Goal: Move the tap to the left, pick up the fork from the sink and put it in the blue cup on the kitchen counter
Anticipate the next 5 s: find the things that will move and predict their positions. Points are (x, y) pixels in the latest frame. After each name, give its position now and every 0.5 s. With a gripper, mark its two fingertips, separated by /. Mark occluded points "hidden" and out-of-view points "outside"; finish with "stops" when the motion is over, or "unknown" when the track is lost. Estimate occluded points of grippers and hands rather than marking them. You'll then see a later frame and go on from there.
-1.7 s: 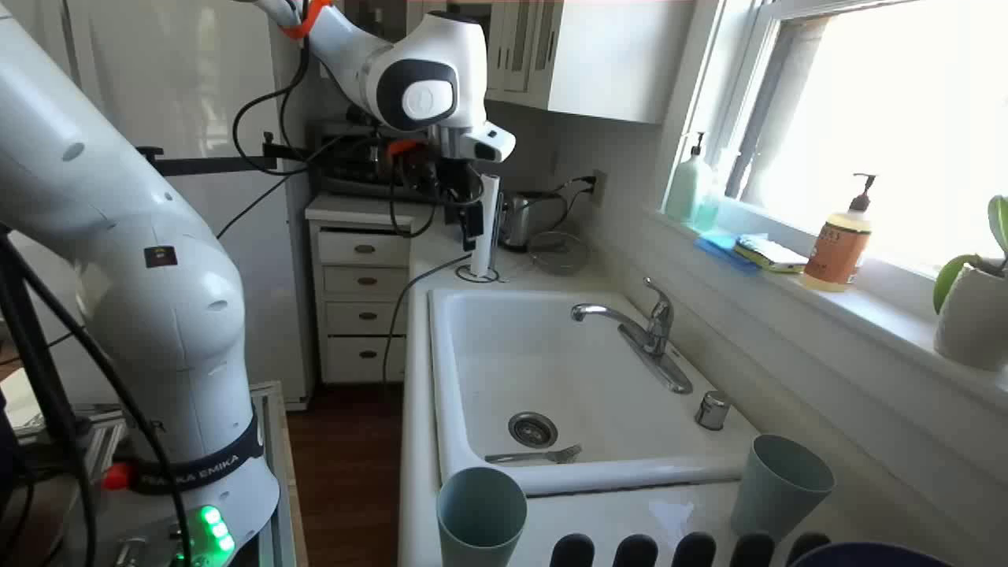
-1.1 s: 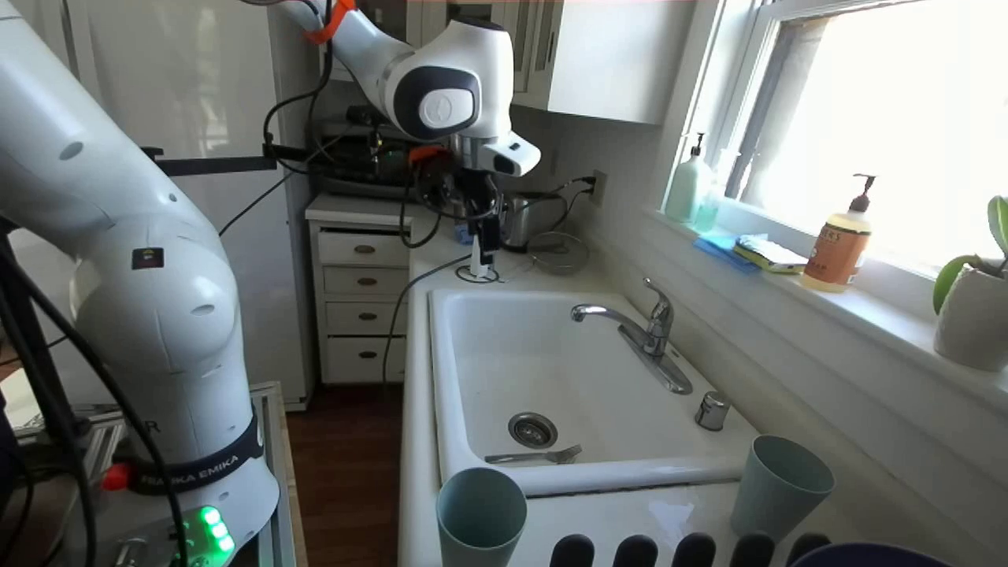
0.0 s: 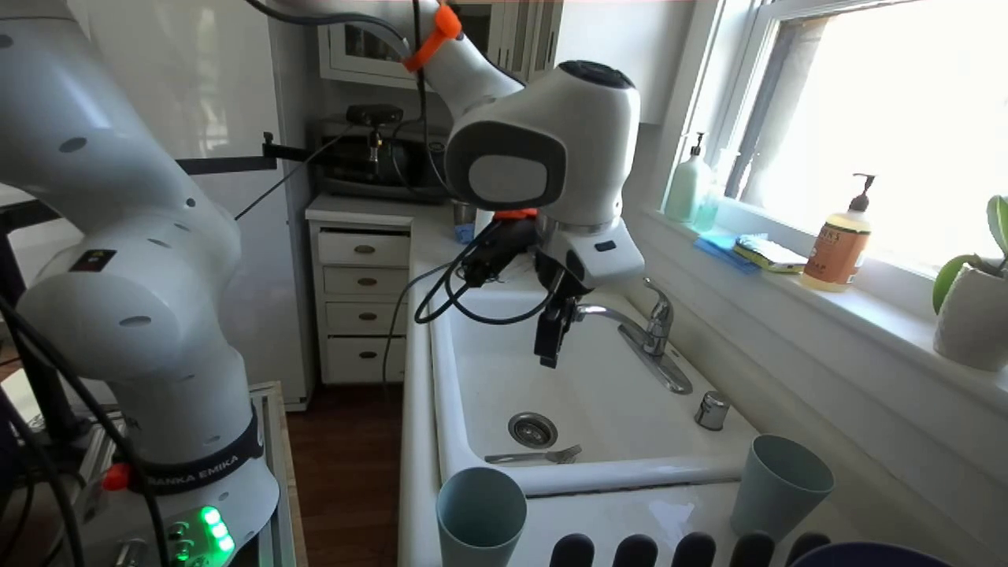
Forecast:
gripper: (550, 364)/(568, 323) (564, 412)/(592, 380) (556, 423)/(584, 407) (553, 425)/(575, 416) (555, 417)/(567, 404) (575, 425)/(570, 402) (609, 395)/(595, 367) (602, 354)/(596, 338) (582, 334)/(582, 334) (573, 322)/(573, 322) (564, 299)/(564, 298)

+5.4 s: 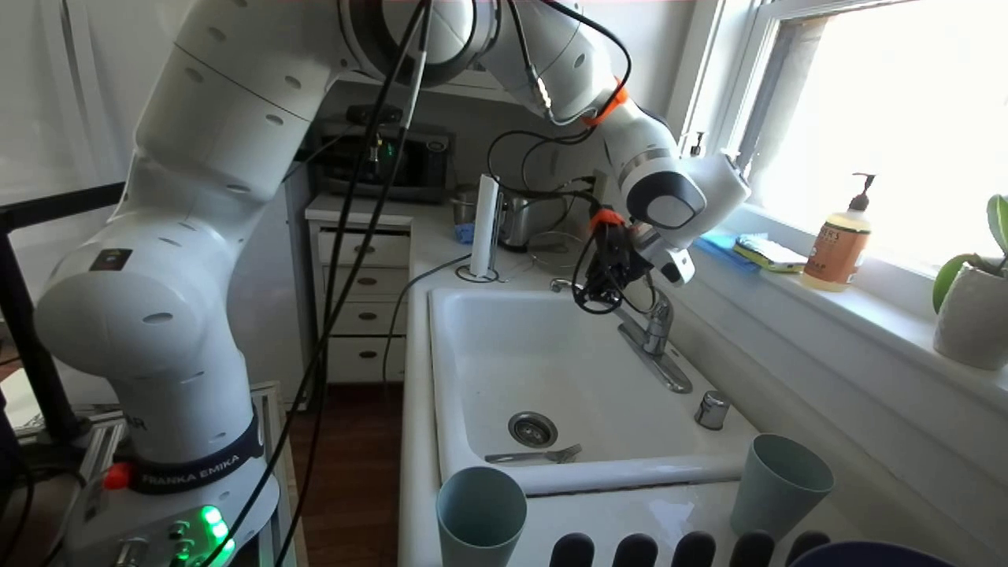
gripper: (578, 304)/(578, 304) (616, 363)/(614, 350) (579, 420)/(587, 400) (572, 427)/(579, 407) (561, 447)/(560, 418) (571, 459)/(567, 427) (573, 462)/(570, 431) (577, 462)/(579, 435) (575, 464)/(582, 446) (575, 461)/(579, 456) (571, 459)/(577, 454)

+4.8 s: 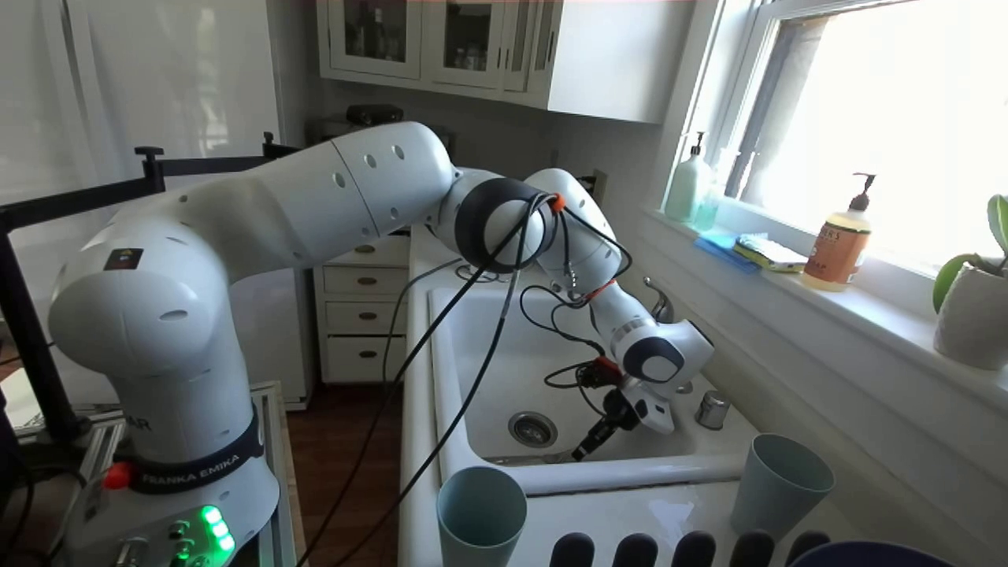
silver fork: (529, 458) (523, 454) (522, 448) (535, 435) (552, 418) (568, 389) (586, 359) (680, 330) (773, 302) (816, 333) (834, 382)
gripper: (575, 459)/(578, 456) (570, 457)/(572, 455) (569, 455)/(569, 454) (588, 435)/(588, 435) (604, 404)/(604, 403) (620, 359)/(620, 359) (624, 329)/(624, 328) (672, 290)/(672, 290) (796, 216)/(796, 216) (892, 271)/(892, 270) (883, 305)/(882, 305)

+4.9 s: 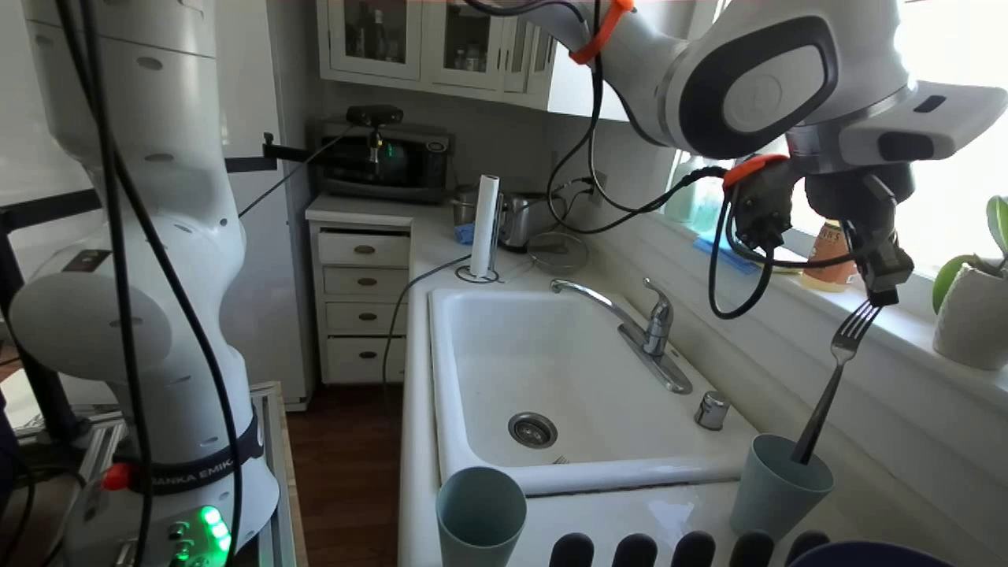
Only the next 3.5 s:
silver fork: (836, 378) (819, 409) (802, 439) (798, 446) (795, 452) stops
gripper: (885, 301)/(884, 301) (860, 351)/(860, 351) (846, 392)/(846, 392) (843, 411)/(842, 411) (837, 428)/(833, 406) (838, 418)/(828, 373) (839, 340)/(818, 305) (850, 293)/(823, 266)

